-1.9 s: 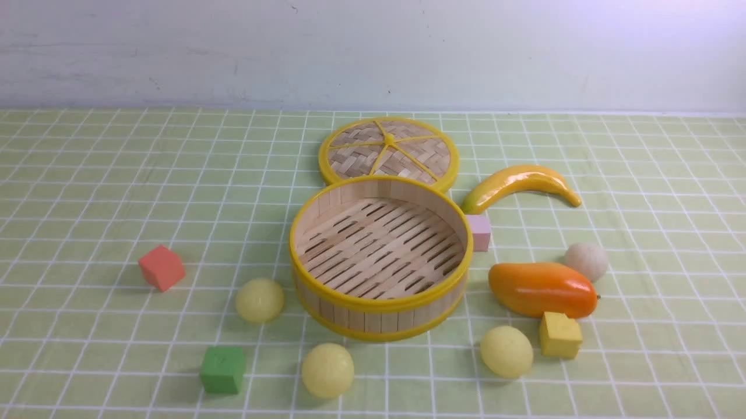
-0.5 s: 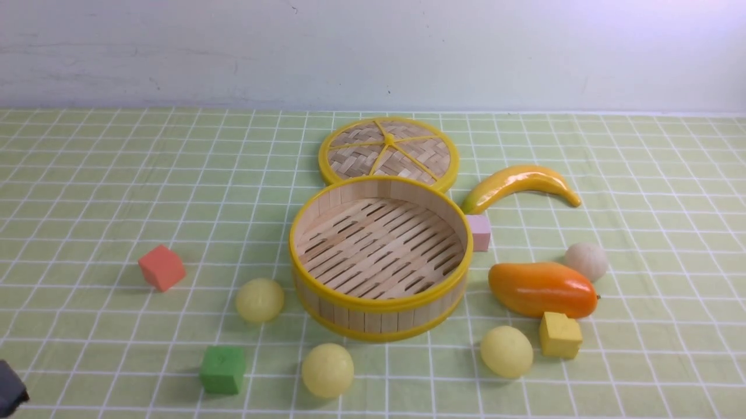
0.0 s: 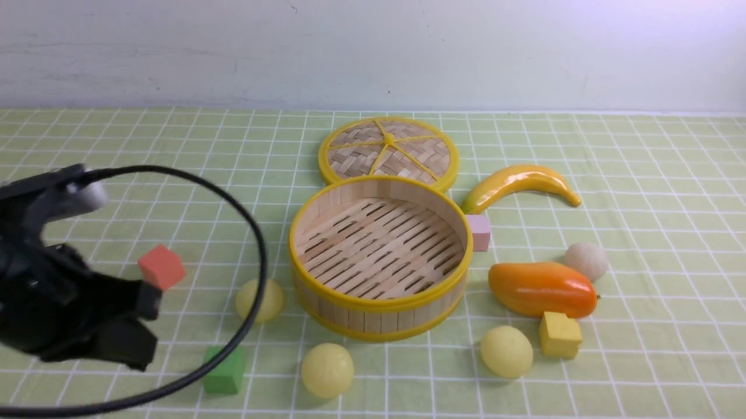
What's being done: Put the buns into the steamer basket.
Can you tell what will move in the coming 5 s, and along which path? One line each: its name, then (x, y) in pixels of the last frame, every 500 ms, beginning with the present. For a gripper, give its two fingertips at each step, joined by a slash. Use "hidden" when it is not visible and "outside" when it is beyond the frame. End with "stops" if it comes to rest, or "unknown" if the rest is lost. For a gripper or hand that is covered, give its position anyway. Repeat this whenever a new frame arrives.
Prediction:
yellow bun: (260, 300) (260, 300) (260, 300) (260, 304) (289, 222) (314, 236) (329, 244) hidden hidden hidden (329, 244)
yellow bun: (328, 370) (328, 370) (328, 370) (328, 370) (328, 370) (328, 370) (328, 370) (328, 370) (328, 371) (330, 366) (337, 353)
robot's left gripper: (140, 355)/(140, 355) (252, 296)/(252, 296) (250, 279)/(273, 289) (263, 291)/(267, 293) (285, 212)/(285, 212) (327, 235)/(337, 240) (322, 247)/(323, 248) (322, 359)/(334, 367) (326, 352)/(347, 365) (329, 355)/(341, 363) (337, 339)/(337, 339)

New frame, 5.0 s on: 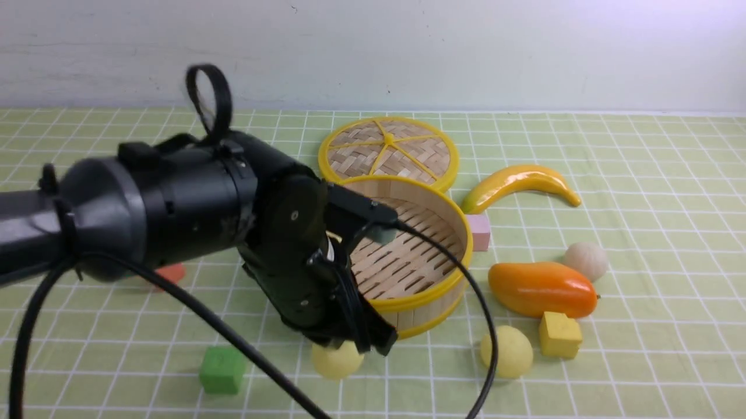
yellow bun: (337, 353) (394, 261) (388, 272) stops
yellow bun: (506, 351) (506, 351) (506, 351) (506, 351) (506, 351) (506, 351) (506, 351) (506, 351) (505, 350) (504, 315) (444, 234)
robot's left gripper: (337, 339)/(337, 339) (397, 248)/(397, 248) (366, 237)/(395, 251) (330, 239)/(330, 239) (178, 378)/(178, 378) (168, 394)/(168, 394) stops
robot's right gripper: outside outside outside outside outside (681, 385)/(688, 386) (545, 345)/(553, 343) (498, 340)/(526, 333) (493, 338)/(509, 334) (507, 297)/(508, 297) (436, 221)/(437, 221)

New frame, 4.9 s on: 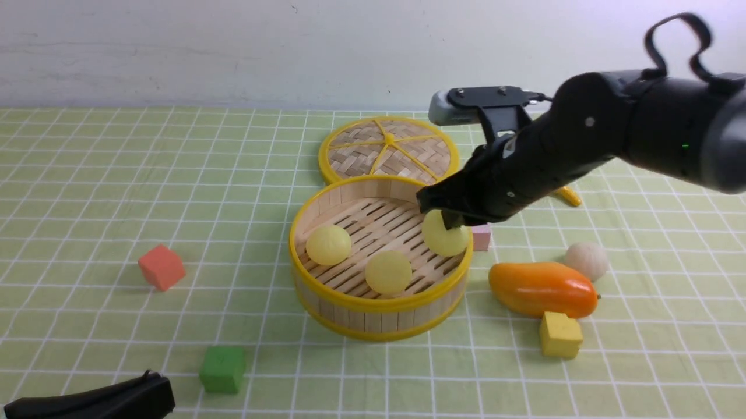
yellow bun: (446, 232) (435, 242) stops
white bun: (586, 261) (586, 261) (586, 261) (586, 261) (571, 255) (494, 227) (418, 199) (386, 209) (378, 217) stops
robot's right gripper: (450, 218)/(450, 218) (424, 235)/(440, 231) (546, 212)/(575, 208) (585, 245)/(608, 246) (574, 253)/(597, 255) (587, 252)/(587, 252) (441, 175)/(442, 175) (378, 213)/(396, 211) (504, 187)/(521, 183) (696, 320)/(696, 320) outside

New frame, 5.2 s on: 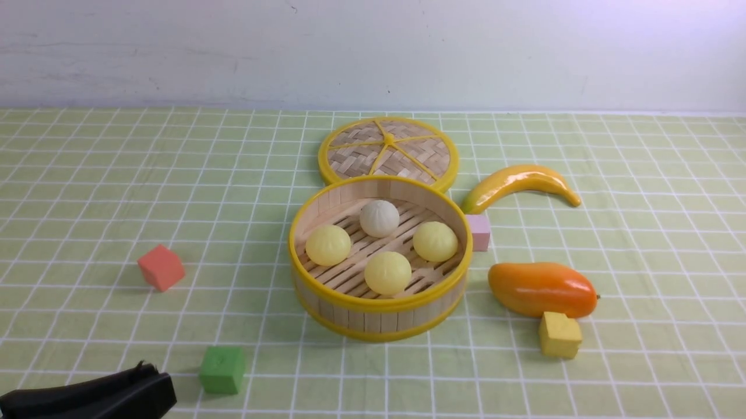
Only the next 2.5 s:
robot's left gripper: (159, 381)/(170, 388) (160, 387)/(173, 396) (157, 378)/(171, 388) (21, 386)/(21, 386) outside outside

